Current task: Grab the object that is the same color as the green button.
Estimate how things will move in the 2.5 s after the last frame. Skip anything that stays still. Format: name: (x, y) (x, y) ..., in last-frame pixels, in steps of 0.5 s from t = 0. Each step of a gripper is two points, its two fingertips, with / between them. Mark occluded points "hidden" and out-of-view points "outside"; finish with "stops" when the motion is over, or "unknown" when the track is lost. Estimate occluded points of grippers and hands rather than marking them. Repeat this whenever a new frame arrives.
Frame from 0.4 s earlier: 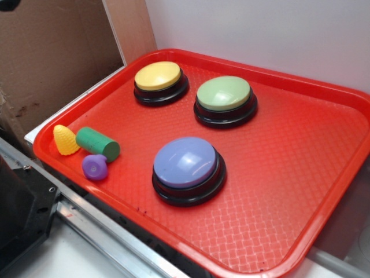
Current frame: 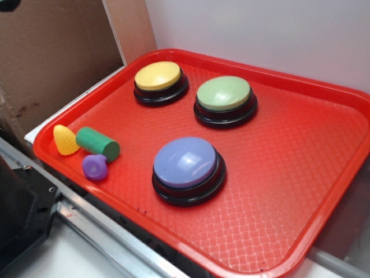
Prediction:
green cylinder: (98, 144) (98, 144) (98, 144) (98, 144) (106, 139) (106, 140)
robot's right gripper: outside/(11, 8) (4, 32)/(52, 23) (35, 92)/(84, 71) (75, 128)/(114, 105) (86, 153)/(125, 133) (95, 154)/(126, 140)

